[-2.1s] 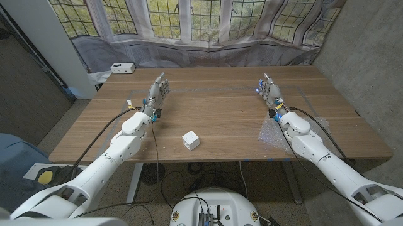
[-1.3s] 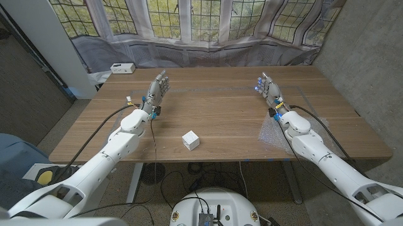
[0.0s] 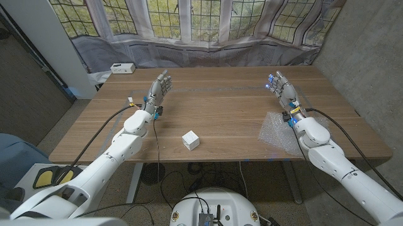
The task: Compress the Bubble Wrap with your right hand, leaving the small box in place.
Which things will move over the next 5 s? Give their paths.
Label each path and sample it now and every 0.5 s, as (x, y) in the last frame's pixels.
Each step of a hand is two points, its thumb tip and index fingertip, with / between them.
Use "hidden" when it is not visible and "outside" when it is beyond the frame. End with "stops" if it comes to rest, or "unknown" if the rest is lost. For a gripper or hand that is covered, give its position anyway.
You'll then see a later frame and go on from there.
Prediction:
left robot hand: (166, 70)/(169, 77) (165, 68)/(169, 75) (164, 66)/(169, 73) (164, 66)/(168, 73) (162, 65)/(167, 72) (160, 65)/(165, 72) (161, 64)/(165, 71) (162, 64)/(165, 71) stops
right robot hand: (277, 72)/(270, 76) (282, 71)/(275, 75) (288, 72)/(281, 75) (293, 75)/(288, 77) (300, 78)/(296, 78) (304, 83)/(304, 82) (307, 88)/(310, 86) (310, 92)/(315, 89) (311, 96)/(320, 90) (308, 99)/(324, 88) (304, 102)/(323, 88)

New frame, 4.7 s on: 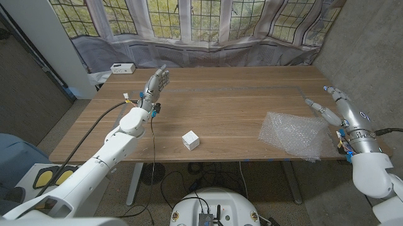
right robot hand: (306, 100)/(324, 88) (303, 103)/(322, 88) (297, 108)/(316, 88) (292, 113)/(312, 91) (289, 117)/(309, 95) (285, 120)/(305, 100) (283, 124)/(303, 104) (282, 127)/(300, 108) (280, 130)/(298, 112) (280, 131)/(297, 113) (281, 133)/(297, 116)

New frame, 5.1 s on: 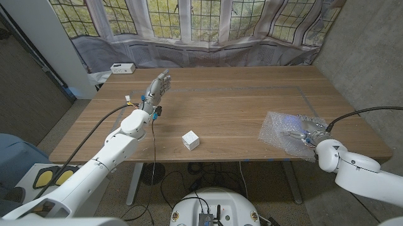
clear bubble wrap sheet: (294, 134) (294, 134) (292, 132) (291, 130) (292, 129) (290, 130) (290, 128) (290, 121) (292, 116) stops
right robot hand: (281, 133)/(297, 117) (283, 135)/(296, 119) (284, 135)/(295, 118) (286, 134)/(293, 117) (289, 131)/(290, 120) (290, 130)/(289, 120) (291, 126)/(288, 117) (293, 119)/(289, 110) (296, 114)/(292, 105) (296, 111)/(293, 105) (295, 110)/(293, 105)

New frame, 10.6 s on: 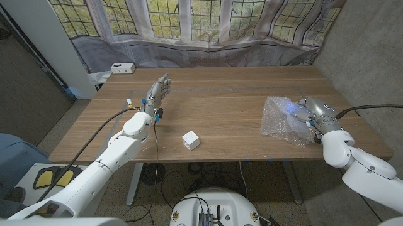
clear bubble wrap sheet: (286, 120) (284, 123) (282, 125) (280, 128) stops
right robot hand: (291, 113)/(288, 107) (289, 116)/(287, 110) (288, 120)/(286, 112) (286, 123)/(285, 115) (285, 125)/(286, 116) (283, 124)/(287, 115) (280, 122)/(290, 113) (278, 120)/(292, 111) (277, 114)/(293, 105) (277, 106)/(293, 98) (276, 97)/(290, 91)

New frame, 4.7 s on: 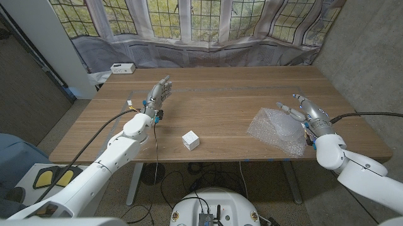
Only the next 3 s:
left robot hand: (169, 75)/(171, 82) (168, 75)/(171, 81) (168, 73)/(170, 79) (167, 71)/(170, 76) (166, 70)/(170, 76) stops
right robot hand: (276, 104)/(293, 95) (275, 93)/(286, 88) (270, 84)/(278, 82) (264, 77)/(269, 77) (258, 72)/(259, 76) (254, 71)/(251, 75) (253, 72)/(249, 77)

